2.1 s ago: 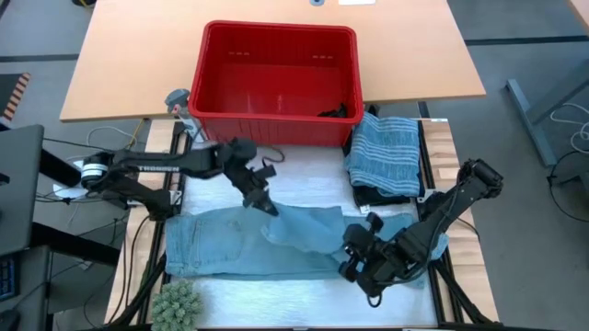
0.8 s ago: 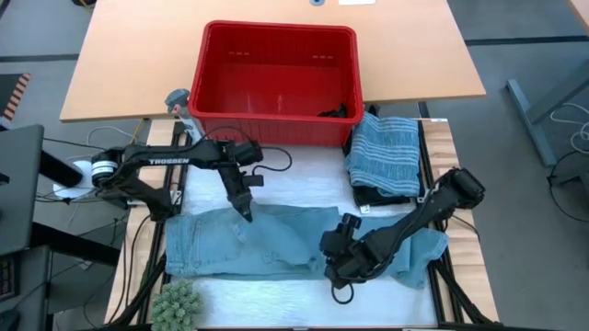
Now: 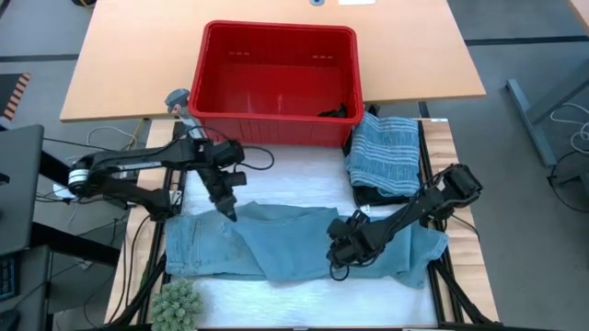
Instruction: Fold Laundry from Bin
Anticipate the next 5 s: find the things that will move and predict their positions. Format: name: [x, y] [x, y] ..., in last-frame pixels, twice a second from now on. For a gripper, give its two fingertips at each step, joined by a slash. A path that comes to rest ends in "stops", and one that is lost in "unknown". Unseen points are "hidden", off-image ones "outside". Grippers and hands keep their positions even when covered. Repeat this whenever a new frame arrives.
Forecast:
robot's left gripper: [237, 218]/[238, 220] [221, 180]/[224, 183] [223, 209]/[226, 214] [221, 223]/[223, 229] [216, 220]/[220, 233] [222, 220]/[226, 232] [235, 228]/[236, 235] [240, 227]/[240, 227] [237, 213]/[237, 213] [243, 236]/[244, 238] [226, 196]/[231, 202]

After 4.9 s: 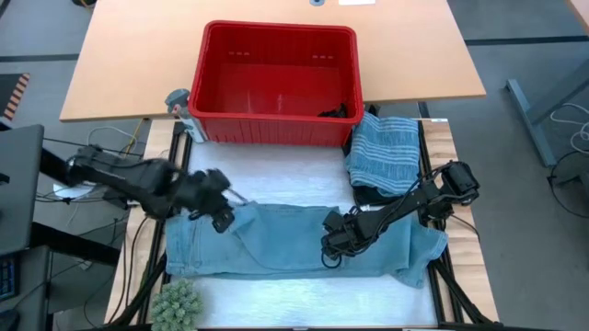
robot's left gripper: [228, 205]/[233, 211] [219, 230]/[223, 237] [223, 239]/[227, 249] [221, 224]/[228, 238] [233, 223]/[240, 238] [242, 243]/[242, 243] [237, 251]/[237, 251] [235, 245]/[236, 246] [223, 248]/[229, 257] [214, 240]/[218, 252] [218, 241]/[222, 253]

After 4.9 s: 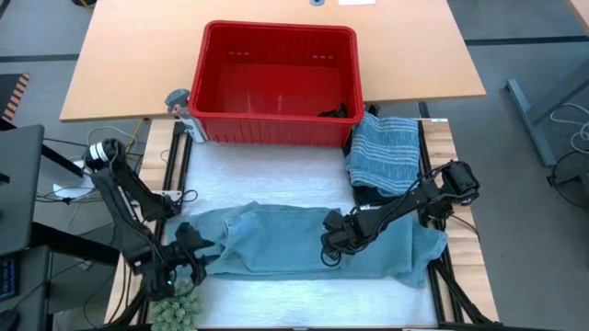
robot's left gripper: [216, 245]/[220, 256] [219, 254]/[222, 270] [219, 242]/[225, 254] [228, 243]/[235, 257] [221, 228]/[231, 245] [221, 226]/[232, 243] [222, 225]/[232, 241] [229, 250]/[229, 250] [224, 250]/[224, 250] [207, 260]/[211, 266] [225, 235]/[228, 241]

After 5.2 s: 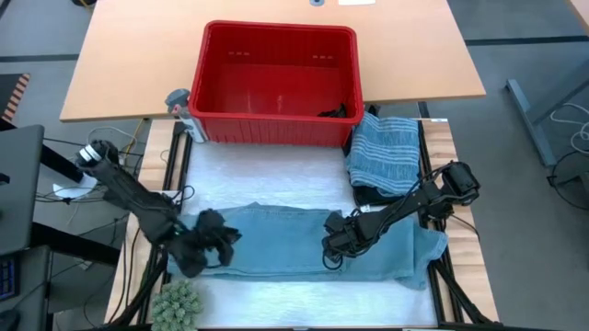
robot's left gripper: [238, 231]/[241, 235] [219, 246]/[220, 247] [222, 210]/[222, 211] [235, 212]/[236, 213] [238, 211]/[238, 211] [259, 233]/[259, 233] [260, 251]/[260, 251] [257, 248]/[257, 248] [250, 241]/[250, 241] [254, 245]/[254, 245] [242, 244]/[242, 244]
robot's right gripper: [333, 242]/[342, 231] [332, 242]/[341, 231] [333, 242]/[342, 231] [332, 241]/[342, 229] [332, 240]/[341, 228] [327, 241]/[336, 229] [333, 271]/[341, 258] [343, 273]/[349, 258] [369, 275]/[379, 263] [343, 263]/[356, 257] [334, 263]/[347, 259]

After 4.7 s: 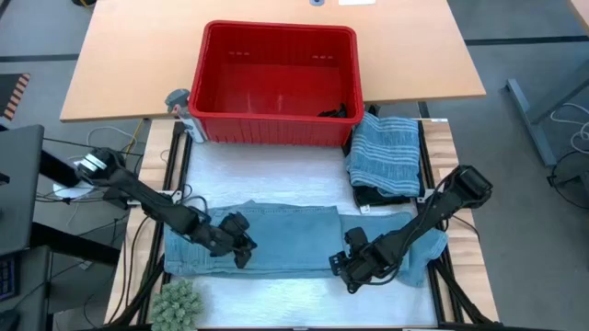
robot's left gripper: [257, 246]/[257, 246] [221, 243]/[221, 243] [210, 254]/[210, 254] [211, 253]/[211, 253] [211, 252]/[211, 252] [212, 250]/[212, 250] stops
robot's right gripper: [340, 260]/[354, 256] [332, 267]/[346, 262] [336, 259]/[338, 259] [332, 260]/[343, 253] [346, 246]/[357, 238] [340, 241]/[351, 234] [345, 241]/[356, 234] [345, 240]/[348, 239] [336, 242]/[336, 242] [356, 264]/[357, 263] [350, 278]/[351, 278]

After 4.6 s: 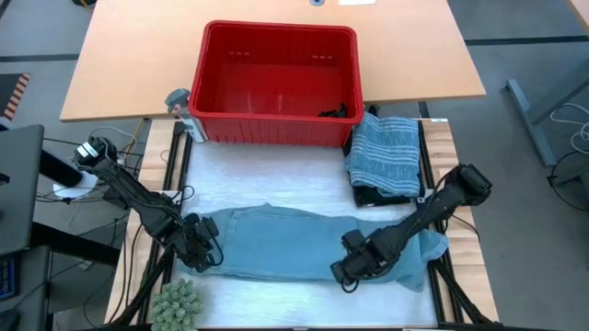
light blue jeans: [309, 246] [310, 248] [310, 249] [310, 250] [307, 250] [304, 251] [302, 251] [296, 250] [282, 248] [276, 247] [276, 247]
robot's left gripper: [212, 248]/[212, 248] [211, 247]/[211, 247] [215, 244]/[215, 244] [239, 236]/[239, 236] [252, 237]/[252, 237] [257, 244]/[257, 244] [260, 244]/[260, 244] [260, 242]/[260, 242] stops
robot's right gripper: [355, 269]/[356, 269] [349, 279]/[352, 278] [346, 269]/[357, 263] [377, 270]/[389, 266] [406, 258]/[420, 254] [411, 259]/[424, 256] [409, 267]/[418, 265] [404, 255]/[404, 255] [368, 237]/[368, 237] [345, 248]/[345, 247] [325, 254]/[325, 253]

